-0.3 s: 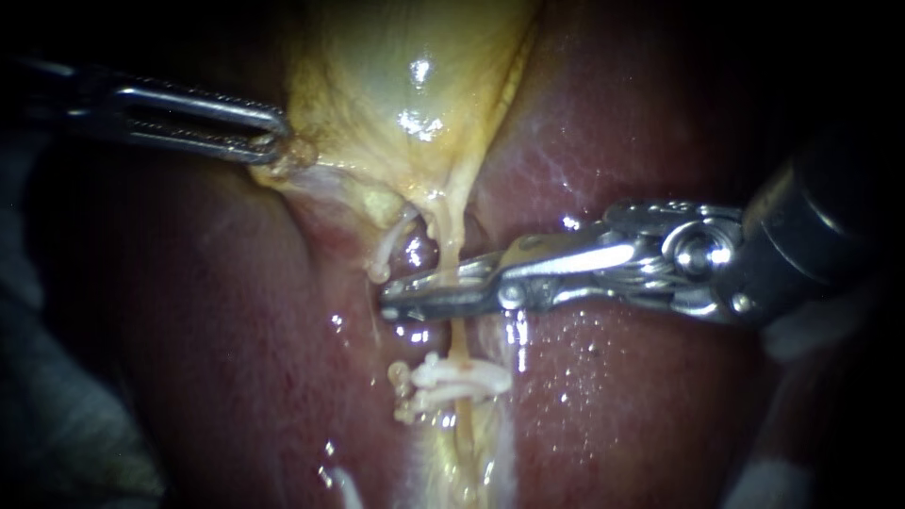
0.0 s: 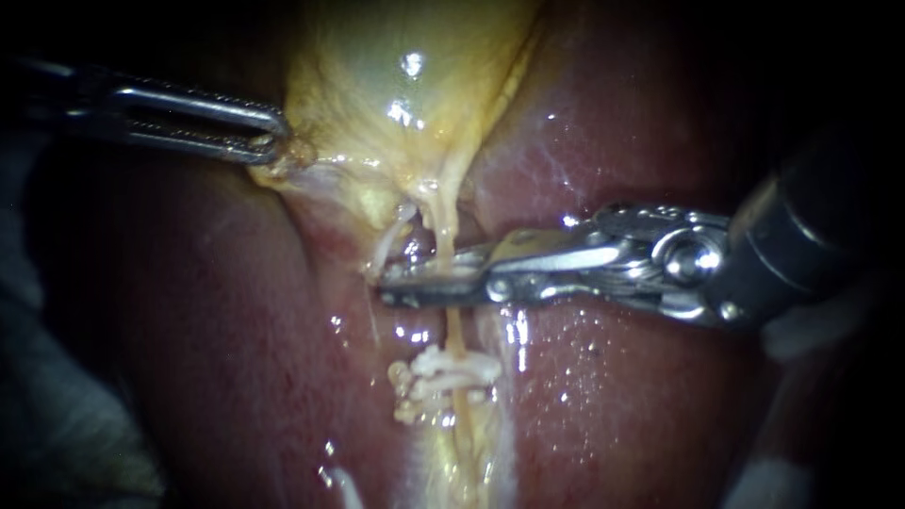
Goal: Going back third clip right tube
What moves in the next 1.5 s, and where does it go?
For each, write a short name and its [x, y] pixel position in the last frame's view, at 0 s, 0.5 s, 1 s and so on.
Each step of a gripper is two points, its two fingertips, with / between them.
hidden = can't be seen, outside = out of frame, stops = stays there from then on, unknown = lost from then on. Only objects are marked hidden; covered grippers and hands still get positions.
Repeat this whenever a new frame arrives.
white surgical clip: [417, 280] [430, 266] stops
right gripper: [380, 280]/[379, 297] [423, 250]/[396, 303] [440, 250]/[426, 317] [494, 254]/[485, 338]

